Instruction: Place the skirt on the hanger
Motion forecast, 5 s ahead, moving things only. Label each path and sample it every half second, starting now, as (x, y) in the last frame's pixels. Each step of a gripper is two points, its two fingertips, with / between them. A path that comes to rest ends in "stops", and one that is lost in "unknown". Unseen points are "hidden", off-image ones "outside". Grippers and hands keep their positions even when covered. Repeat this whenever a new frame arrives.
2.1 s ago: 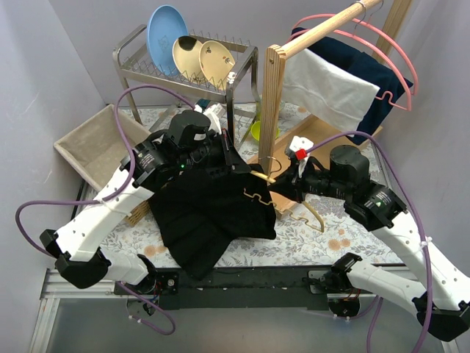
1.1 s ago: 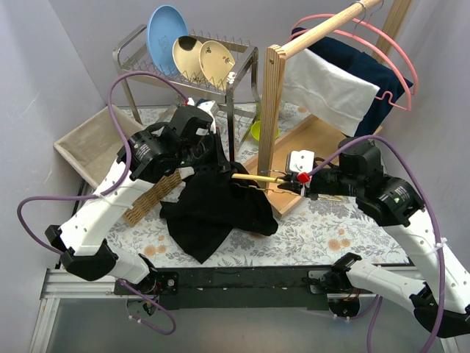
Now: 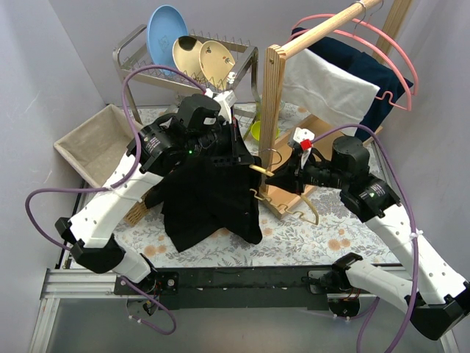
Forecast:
black skirt: (208, 199) (211, 201) (211, 202) (211, 212) (210, 218) (209, 220) (208, 221) (207, 221) (207, 222) (206, 223) (203, 227)
yellow hanger: (267, 185) (269, 182) (270, 189) (269, 195) (267, 199) (267, 201) (266, 202) (264, 202) (264, 201) (260, 202) (249, 205)
robot's left gripper: (253, 161)/(254, 161) (245, 172)/(263, 174) (206, 163)/(223, 185) (240, 178)/(245, 193) (234, 184)/(238, 207) (244, 200)/(245, 205) (243, 205)/(245, 216) (239, 199)/(242, 212) (237, 197)/(243, 213) (237, 197)/(242, 212) (238, 207)/(239, 211)
robot's right gripper: (266, 177)/(266, 176) (268, 175)/(268, 174) (272, 184)/(272, 182) (272, 196)/(272, 194) (270, 197)/(270, 195) (267, 197)/(267, 195) (267, 199)/(267, 197) (263, 197)/(263, 195) (263, 197)/(263, 196) (264, 199)/(264, 197) (268, 208)/(265, 190)

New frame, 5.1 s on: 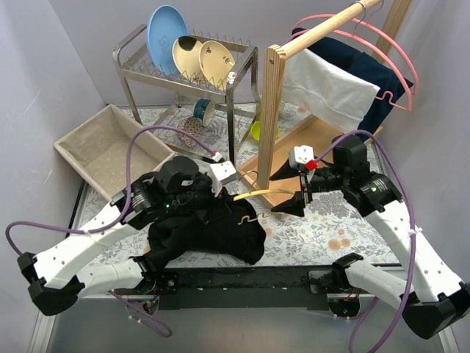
black skirt: (202, 228) (197, 225) (197, 224) (198, 223) (204, 223) (211, 221) (216, 219) (221, 217) (225, 215) (229, 213) (230, 212)
yellow hanger: (246, 206) (224, 195) (217, 188) (218, 189) (217, 197) (218, 201) (220, 197) (225, 195) (228, 190) (231, 185) (236, 179)
robot's left gripper: (229, 209)/(231, 212) (205, 199)/(207, 202) (204, 194)/(207, 196) (206, 192)/(209, 195) (198, 204)/(200, 207) (202, 206)/(205, 209) (201, 201)/(203, 205) (205, 201)/(207, 205) (205, 199)/(207, 202) (205, 195)/(207, 198) (207, 188)/(210, 192)
robot's right gripper: (270, 207)/(269, 179) (273, 234)/(272, 210) (256, 225)/(258, 206) (255, 217)/(255, 217) (273, 187)/(273, 187) (286, 178)/(286, 178) (292, 172)/(292, 172) (298, 165)/(298, 165) (302, 163)/(302, 163) (310, 158)/(310, 158) (317, 155)/(317, 155)

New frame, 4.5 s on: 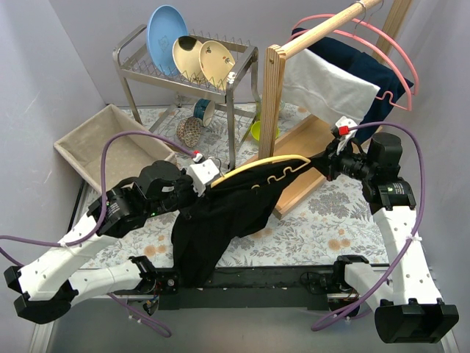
black skirt: (229, 213) (230, 212) (231, 209) (233, 205) (234, 205) (235, 203) (229, 203) (224, 202) (223, 205) (224, 209) (226, 214)
yellow hanger: (231, 185) (236, 179) (242, 173) (244, 170) (243, 171) (242, 173) (235, 176) (227, 179) (225, 182) (229, 185) (233, 188)
robot's left gripper: (205, 195)/(207, 199) (207, 189)/(210, 193) (205, 184)/(208, 187) (207, 178)/(210, 181) (207, 176)/(210, 179) (205, 170)/(207, 173) (198, 171)/(201, 174) (185, 169)/(187, 172) (210, 183)/(212, 186) (202, 195)/(204, 198) (207, 196)/(209, 200)
robot's right gripper: (309, 158)/(309, 158) (317, 155)/(317, 155) (319, 156)/(319, 156) (325, 149)/(325, 149) (323, 158)/(323, 158) (325, 155)/(325, 155) (319, 161)/(319, 161) (297, 180)/(297, 180) (301, 170)/(301, 170) (311, 166)/(311, 166) (315, 172)/(315, 172)

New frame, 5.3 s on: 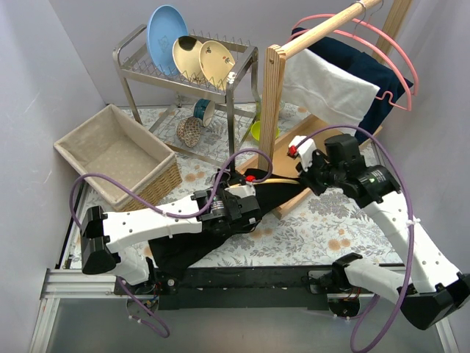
black skirt: (217, 219) (224, 218) (232, 216) (236, 214) (235, 210) (230, 218) (228, 228) (236, 231) (242, 231) (258, 219) (267, 211)
yellow hanger: (228, 190) (234, 186) (240, 183) (245, 180) (243, 176) (245, 189) (251, 207) (260, 209) (272, 210) (282, 198) (289, 191)
robot's left gripper: (197, 193)/(199, 197) (201, 195)/(204, 198) (212, 197)/(214, 200) (210, 193)/(212, 195) (210, 189)/(213, 192) (215, 207)/(217, 210) (217, 214)/(219, 217) (231, 217)/(232, 221) (226, 200)/(241, 219) (197, 213)/(222, 229) (196, 192)/(218, 201)
robot's right gripper: (299, 181)/(299, 181) (310, 163)/(310, 163) (319, 156)/(319, 156) (321, 153)/(321, 153) (314, 154)/(314, 154) (296, 174)/(297, 170) (286, 215)/(284, 194) (276, 212)/(274, 199) (283, 208)/(283, 206) (297, 190)/(298, 189) (302, 187)/(302, 185)

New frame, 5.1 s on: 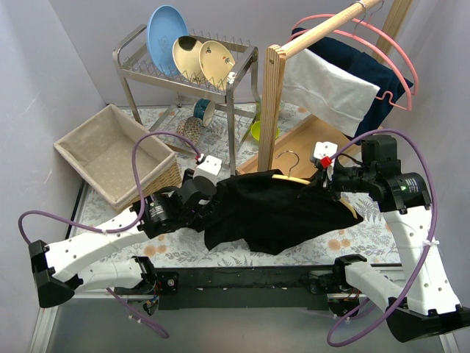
black skirt: (268, 210) (253, 206) (255, 206) (265, 212) (264, 219) (260, 223) (258, 223) (257, 221) (255, 219) (248, 220) (246, 225)
yellow hanger: (290, 190) (286, 184) (288, 184) (294, 189) (284, 197) (274, 197) (271, 196) (271, 195) (272, 195) (261, 196) (261, 204)
robot's left gripper: (199, 190)/(216, 197) (195, 181)/(196, 181) (199, 183)/(200, 183) (180, 164)/(202, 169) (221, 179)/(232, 200) (230, 179)/(242, 194) (238, 186)/(239, 186) (218, 177)/(219, 178) (207, 167)/(221, 176) (235, 194)/(246, 214) (228, 186)/(244, 211)
robot's right gripper: (302, 187)/(302, 185) (302, 182)/(302, 181) (304, 181)/(305, 179) (312, 186)/(313, 184) (303, 194)/(303, 192) (287, 190)/(287, 189) (286, 190)/(286, 188) (284, 189)/(285, 187) (286, 189)/(286, 188) (268, 193)/(269, 191) (274, 197)/(274, 195)

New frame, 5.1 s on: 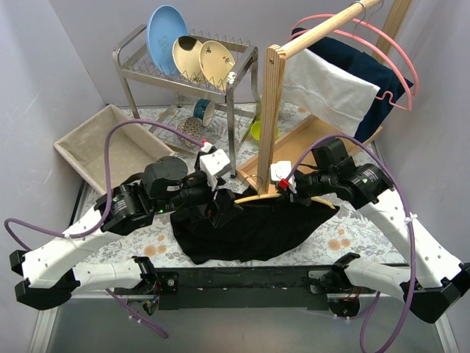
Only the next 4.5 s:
black skirt: (247, 227) (247, 231) (245, 232) (245, 232) (242, 233) (236, 233) (230, 231) (226, 232) stops
yellow hanger: (263, 206) (267, 211) (269, 214) (268, 214) (265, 213) (253, 214) (239, 215) (233, 217) stops
robot's left gripper: (226, 183)/(243, 209) (250, 189)/(264, 215) (262, 205)/(267, 217) (233, 187)/(248, 216) (252, 203)/(260, 221) (255, 213)/(256, 216) (233, 211)/(236, 214) stops
robot's right gripper: (275, 199)/(275, 197) (275, 204)/(274, 202) (276, 208)/(275, 206) (277, 205)/(277, 203) (275, 206)/(274, 204) (273, 207)/(272, 203) (299, 176)/(312, 163) (297, 183)/(307, 178) (296, 183)/(301, 180) (296, 183)/(298, 182)

